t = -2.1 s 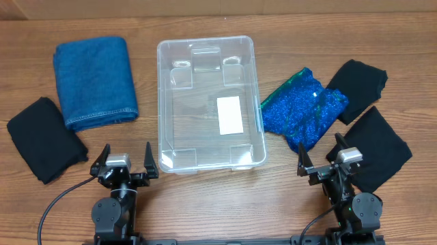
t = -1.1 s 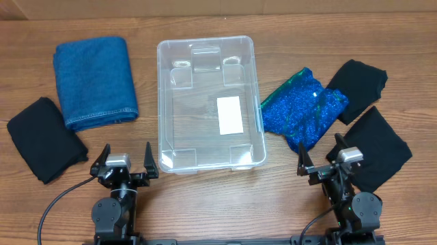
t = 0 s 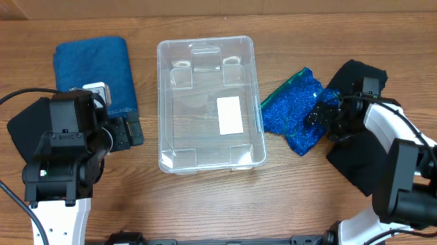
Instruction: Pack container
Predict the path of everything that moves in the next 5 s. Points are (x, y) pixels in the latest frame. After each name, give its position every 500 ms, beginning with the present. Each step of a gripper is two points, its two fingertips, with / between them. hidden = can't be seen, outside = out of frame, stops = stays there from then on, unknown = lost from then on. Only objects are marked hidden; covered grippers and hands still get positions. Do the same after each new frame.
blue sequin cloth: (302, 110) (299, 109) (235, 63) (204, 90) (213, 97) stops
small folded black cloth: (353, 90) (353, 90) (353, 90) (353, 90) (353, 90) (352, 90) (314, 73) (258, 73) (231, 117) (216, 140) (216, 140)
right gripper: (315, 109)/(308, 122) (318, 105)/(315, 112) (249, 65)/(253, 75) (232, 57)/(235, 70) (336, 46)/(340, 68) (378, 81)/(385, 98) (333, 66)/(334, 79) (286, 51)/(291, 66) (279, 56)/(289, 75) (276, 59)/(288, 80) outside

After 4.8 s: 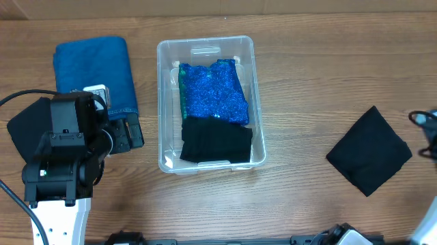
square folded black cloth: (369, 151) (369, 151) (308, 116) (256, 99) (232, 120) (214, 136) stops
rectangular folded black cloth: (46, 140) (46, 140) (46, 140) (46, 140) (46, 140) (46, 140) (47, 140) (61, 124) (120, 74) (180, 79) (220, 82)
left gripper: (132, 116)/(137, 144) (132, 116)/(137, 144) (132, 116)/(137, 144) (124, 116)/(130, 143) (104, 116)/(113, 140) (66, 122)/(72, 142) (29, 139)/(24, 152) (46, 131)/(45, 139) (100, 73)/(102, 89) (150, 59)/(155, 80) (128, 60)/(139, 82)
right gripper: outside (383, 144)/(389, 161) (320, 106)/(325, 121) (278, 79)/(281, 96) (283, 77)/(285, 100) (293, 75)/(292, 105) (301, 80)/(299, 110) (298, 81)/(296, 111) (297, 83)/(296, 113) stops

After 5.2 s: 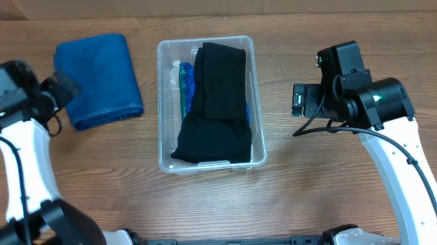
folded blue denim: (98, 82) (101, 81) (108, 73) (117, 61) (228, 88) (216, 99) (208, 101) stops
left gripper: (61, 72)/(77, 93) (62, 80)/(72, 91) (89, 71)/(88, 76) (112, 43)/(109, 52) (233, 70)/(231, 83) (221, 77)/(217, 94) (229, 53)/(226, 69) (206, 55)/(204, 76) (142, 50)/(148, 82) (113, 143)/(128, 181) (114, 181)/(128, 218)
right gripper: (297, 84)/(295, 114) (297, 88)/(296, 118) (297, 87)/(296, 117) (297, 88)/(296, 118) (297, 90)/(296, 120) (297, 90)/(296, 120) (297, 90)/(296, 120) (294, 82)/(293, 112) (289, 62)/(288, 94) (315, 124)/(315, 158) (318, 158)/(320, 188)

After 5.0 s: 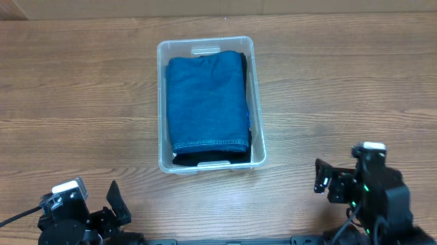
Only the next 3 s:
left gripper: (114, 181)/(128, 218) (114, 181)/(128, 218) (114, 181)/(128, 218) (116, 162)/(143, 181) (118, 142)/(158, 144) stops
right gripper: (318, 160)/(318, 191) (313, 136)/(351, 135) (308, 137)/(348, 134) stops

